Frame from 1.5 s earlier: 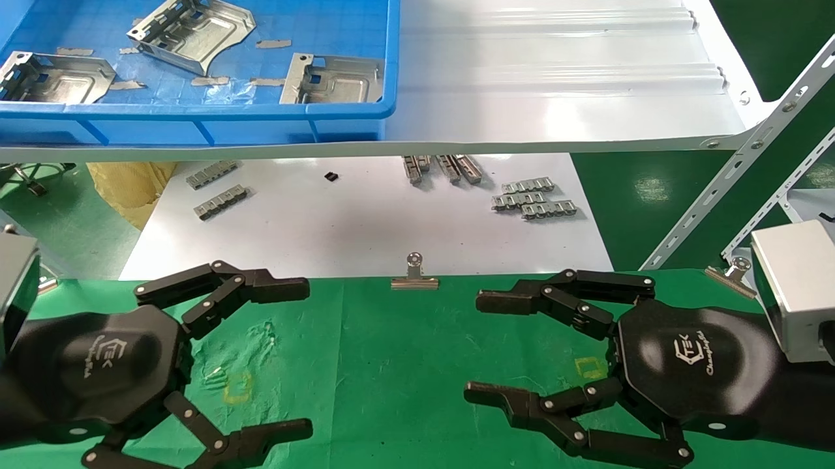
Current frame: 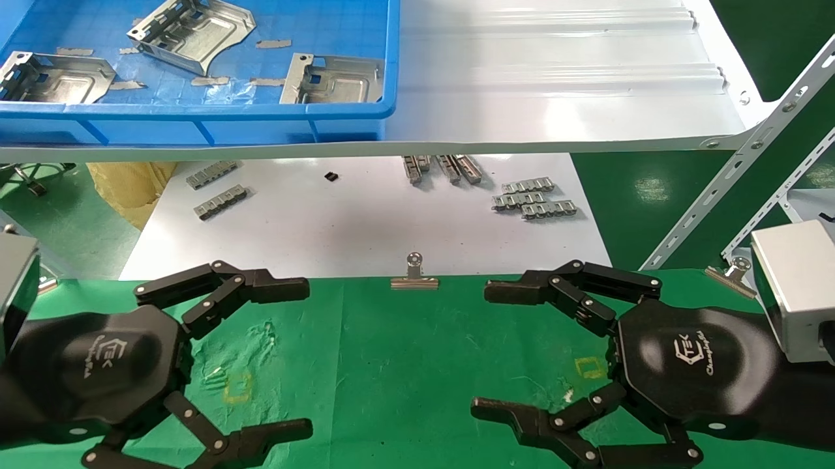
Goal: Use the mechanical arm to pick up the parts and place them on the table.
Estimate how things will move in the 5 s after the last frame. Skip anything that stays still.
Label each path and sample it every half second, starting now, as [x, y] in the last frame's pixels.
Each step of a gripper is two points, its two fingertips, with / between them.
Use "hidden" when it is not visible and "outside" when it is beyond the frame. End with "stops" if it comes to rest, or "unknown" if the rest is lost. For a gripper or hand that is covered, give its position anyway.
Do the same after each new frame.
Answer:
stamped metal bracket: [192, 33] [192, 33] [192, 33] [192, 33] [192, 33] [192, 33] [200, 31] [240, 24] [280, 16] [299, 128] [256, 301]
robot's left gripper: [295, 422]/[294, 306] [295, 422]/[294, 306] [296, 414]/[295, 298] [325, 137]/[296, 61] outside [179, 10]/outside [174, 21]/[134, 1] [160, 9]/[144, 3] outside [285, 65]/[281, 53] [253, 261]/[252, 250]
robot's right gripper: [481, 414]/[488, 293] [469, 386]/[475, 312] [464, 358]/[466, 334] [464, 349]/[465, 342] [464, 349]/[465, 342] [464, 356]/[466, 336] [468, 382]/[473, 314] [480, 412]/[487, 294] [487, 424]/[494, 287] stops

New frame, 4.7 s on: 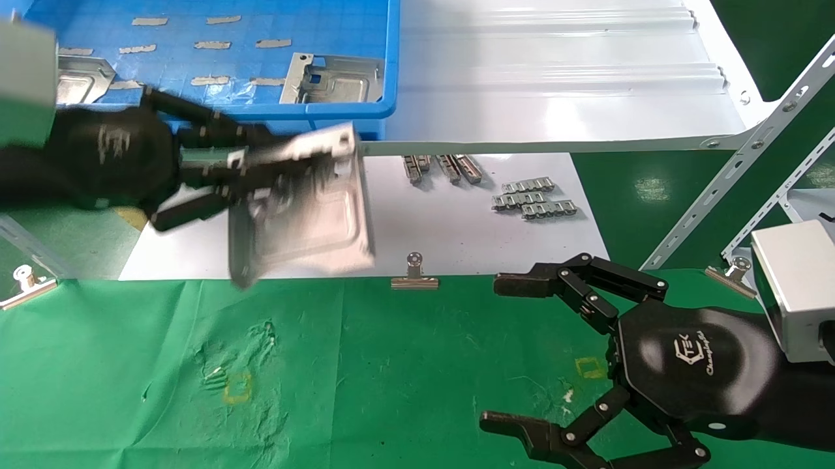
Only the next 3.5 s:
stamped metal bracket: [300, 205] [227, 366] [230, 391] stops
robot's left gripper: [278, 142]/[275, 130] [238, 313]/[238, 303] [234, 353]/[235, 343] [245, 340]/[244, 323] [251, 347]/[246, 307] [265, 344]/[255, 285] [279, 342]/[267, 272] [289, 358]/[279, 274]

